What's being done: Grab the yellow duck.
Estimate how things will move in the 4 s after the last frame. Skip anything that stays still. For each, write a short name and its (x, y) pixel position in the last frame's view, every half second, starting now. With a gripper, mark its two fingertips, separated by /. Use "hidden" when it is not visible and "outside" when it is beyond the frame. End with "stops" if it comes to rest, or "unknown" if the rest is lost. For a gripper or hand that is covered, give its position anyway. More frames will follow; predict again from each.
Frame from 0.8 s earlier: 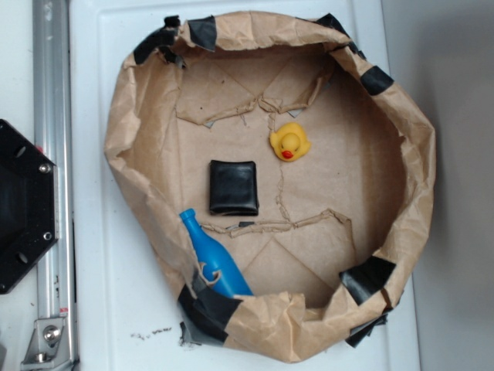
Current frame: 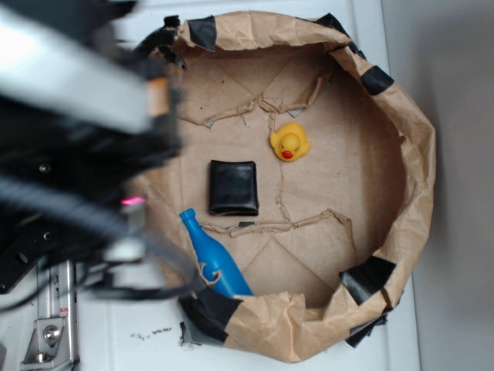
black robot gripper: (104, 131)/(166, 124) (254, 125)/(314, 130) (275, 124)/(332, 134) (273, 126)/(329, 136) (268, 128)/(322, 139) (259, 123)/(310, 130) (261, 123)/(304, 133) (271, 130)/(299, 140) (280, 125)/(305, 133)

